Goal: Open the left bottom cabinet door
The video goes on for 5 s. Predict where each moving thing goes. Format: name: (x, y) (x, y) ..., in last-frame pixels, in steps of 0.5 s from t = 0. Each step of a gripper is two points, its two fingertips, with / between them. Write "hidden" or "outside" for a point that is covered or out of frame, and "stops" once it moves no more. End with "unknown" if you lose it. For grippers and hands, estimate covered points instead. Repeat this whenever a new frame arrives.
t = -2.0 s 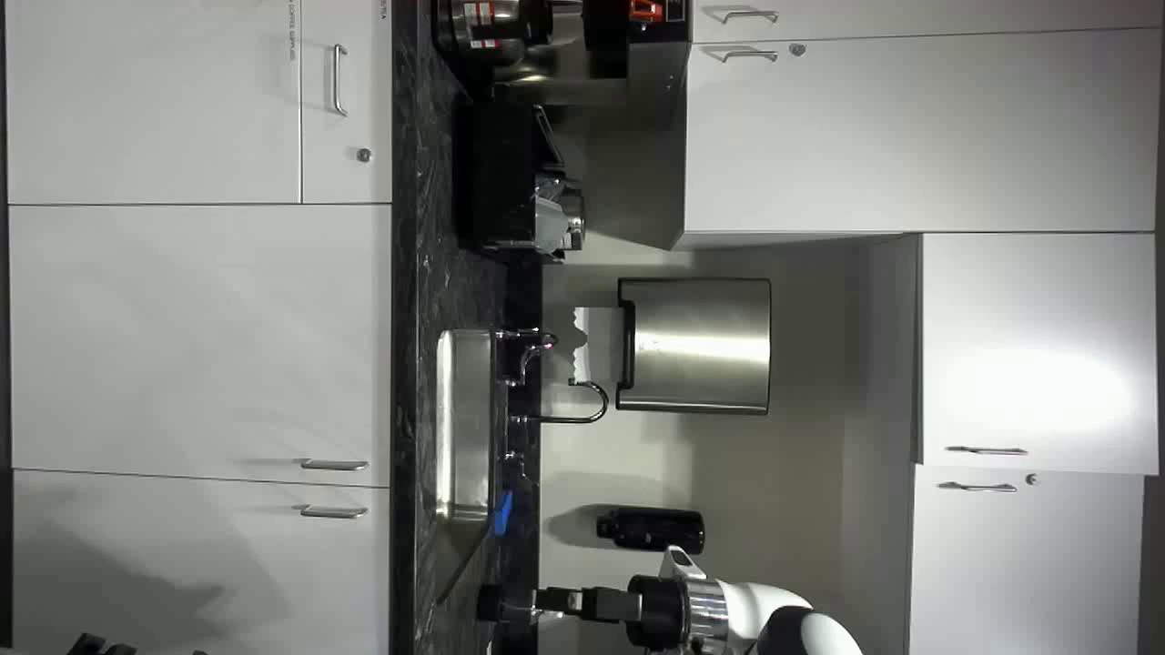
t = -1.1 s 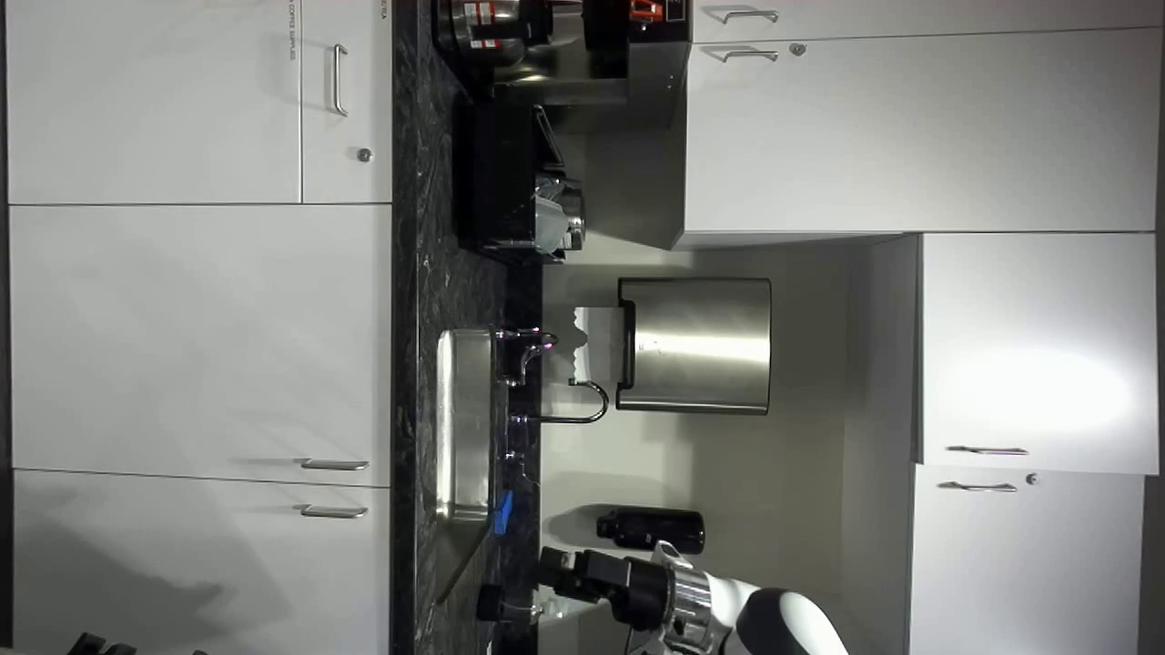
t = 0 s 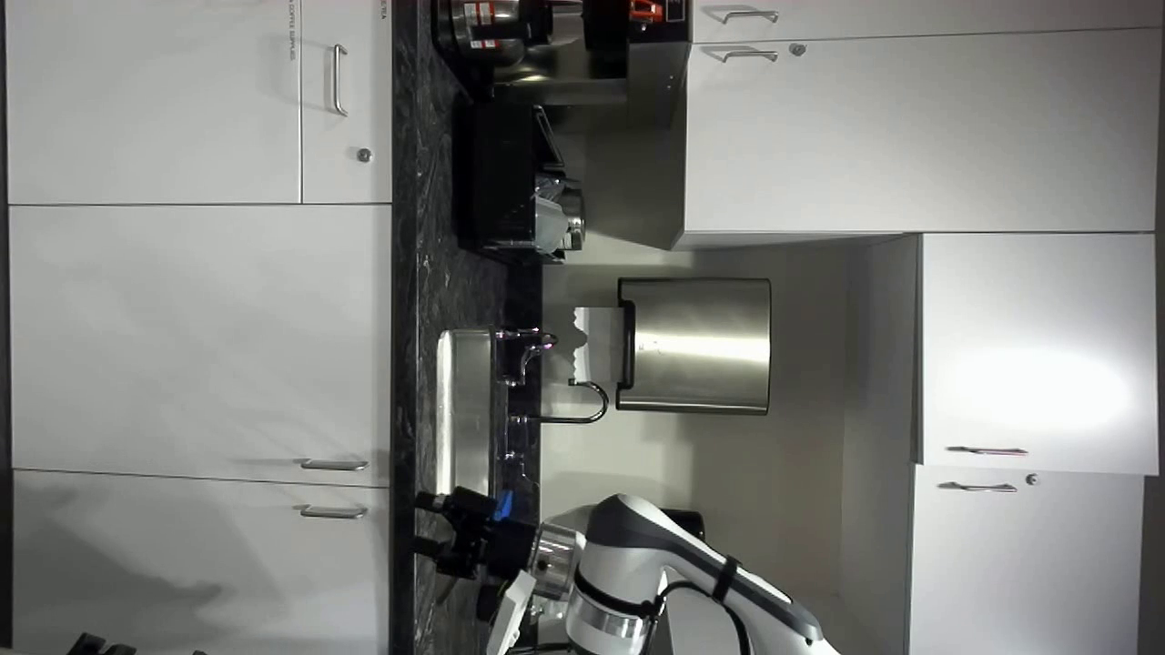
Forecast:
gripper: (413, 542)/(417, 503) (375, 541)/(373, 500) (379, 540)/(376, 498) (379, 535)/(368, 492) (372, 511)/(355, 470) (363, 489)/(346, 449) (355, 490)/(338, 449) (351, 485)/(332, 447) (346, 478)/(322, 445) stops

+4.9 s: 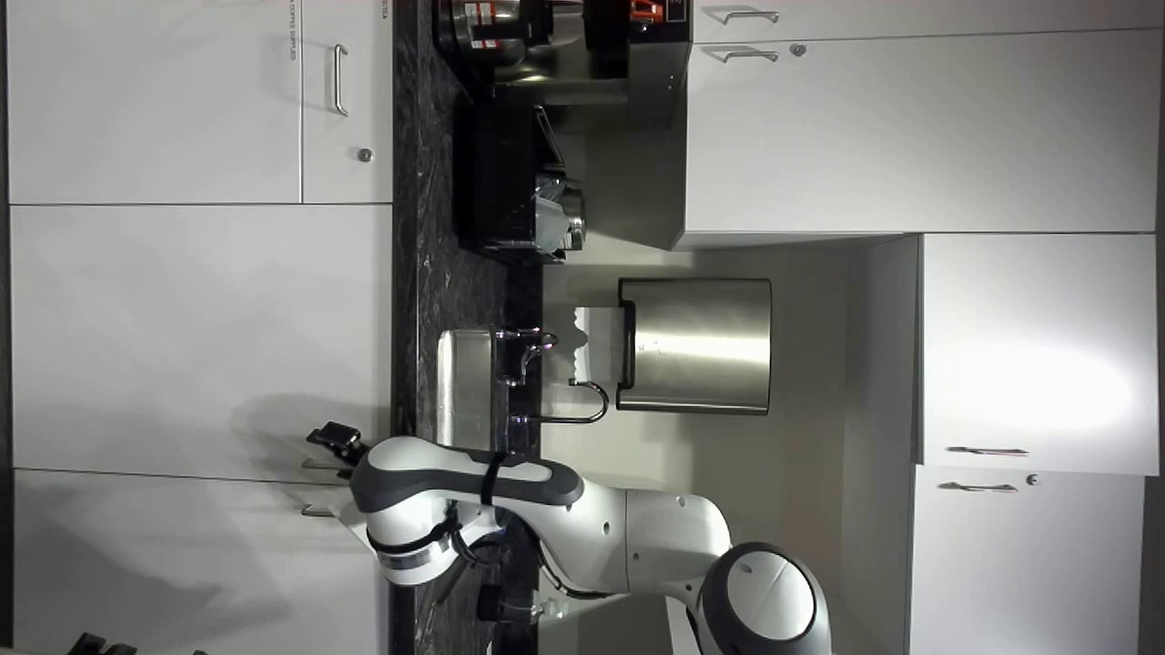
white cabinet door with metal handle: (200, 340) (200, 340) (200, 340) (199, 339) (195, 338) (188, 337) (182, 329) (177, 323) (169, 320) (161, 314) (158, 313)
gripper: (345, 471)/(317, 439) (341, 469)/(324, 453) (340, 470)/(333, 465) (339, 469)/(332, 464) (332, 470)/(325, 465) (314, 472)/(307, 467) (287, 463)/(279, 455) (258, 456)/(250, 447) (225, 447)/(217, 437) (184, 427)/(176, 414) (272, 402)/(222, 367)

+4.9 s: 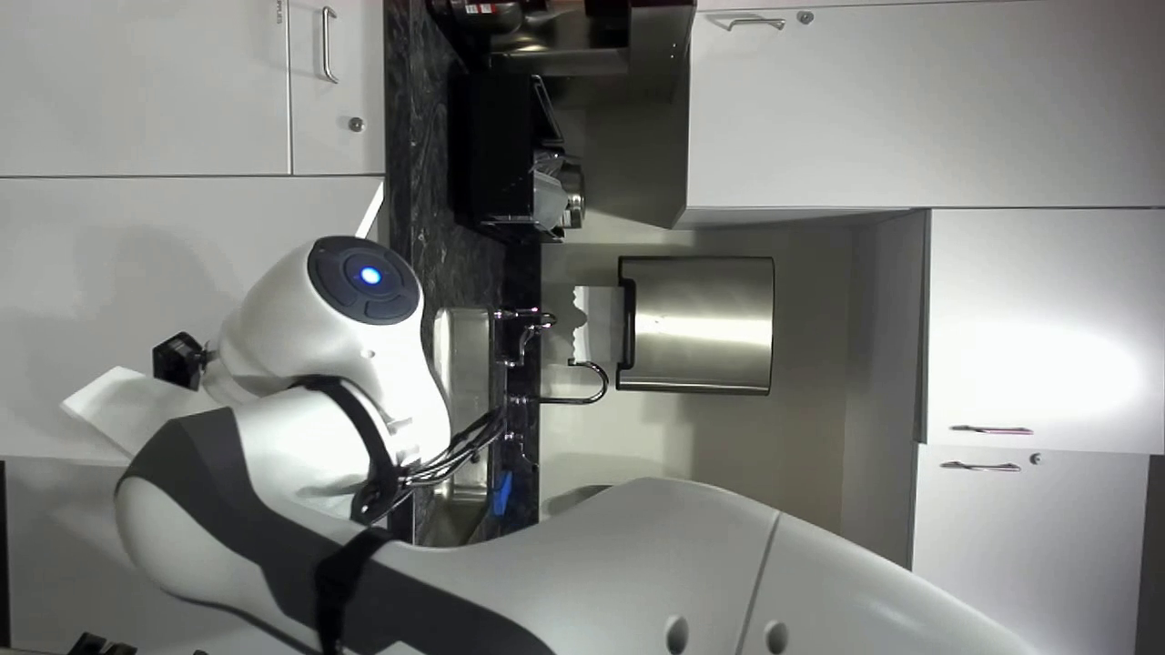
gripper: (219, 434)/(183, 404) (421, 318)/(347, 278) (435, 369)/(355, 350) (432, 443)/(362, 425) (437, 474)/(381, 454) (451, 476)/(414, 456) (410, 417)/(380, 394) (342, 456)/(321, 446) (320, 437)/(318, 437) (304, 387)/(303, 387) (300, 352)/(299, 352)

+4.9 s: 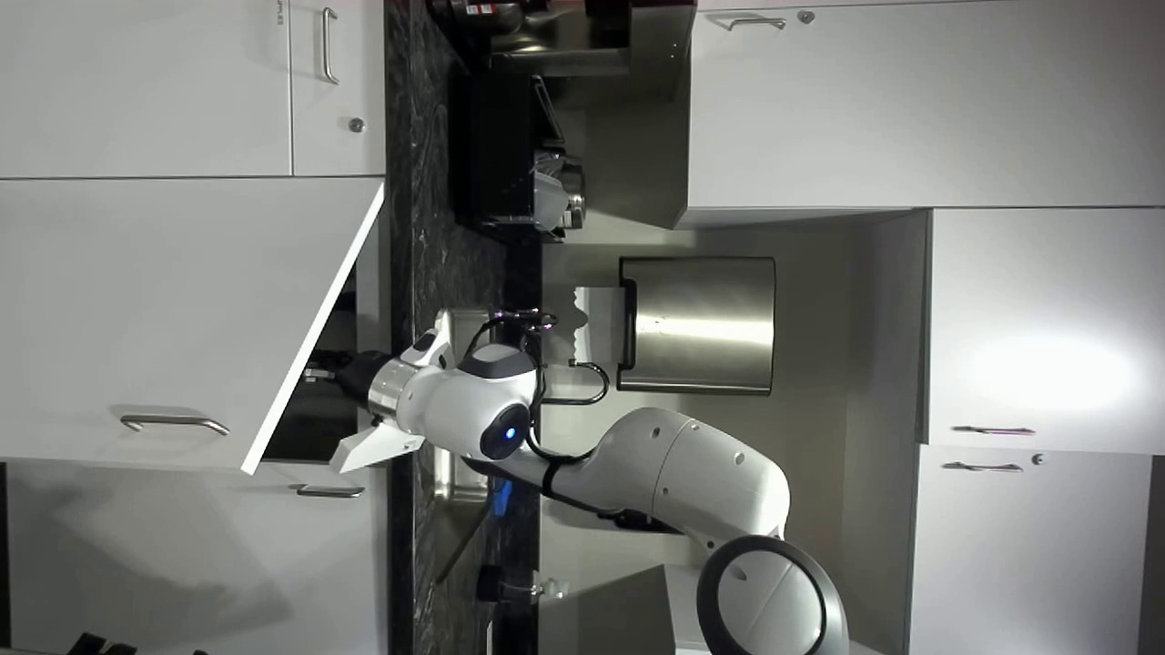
white cabinet door with metal handle: (158, 313) (156, 306) (154, 300) (152, 295) (150, 291) (143, 276) (138, 249) (137, 225) stops
gripper: (299, 354)/(299, 354) (302, 344)/(302, 344) (248, 350)/(247, 351) (266, 325)/(265, 325) (246, 321)/(245, 321) (230, 307)/(229, 307) (216, 276)/(215, 277) (222, 248)/(221, 249) (232, 280)/(231, 280) (252, 295)/(251, 296) (300, 304)/(299, 304)

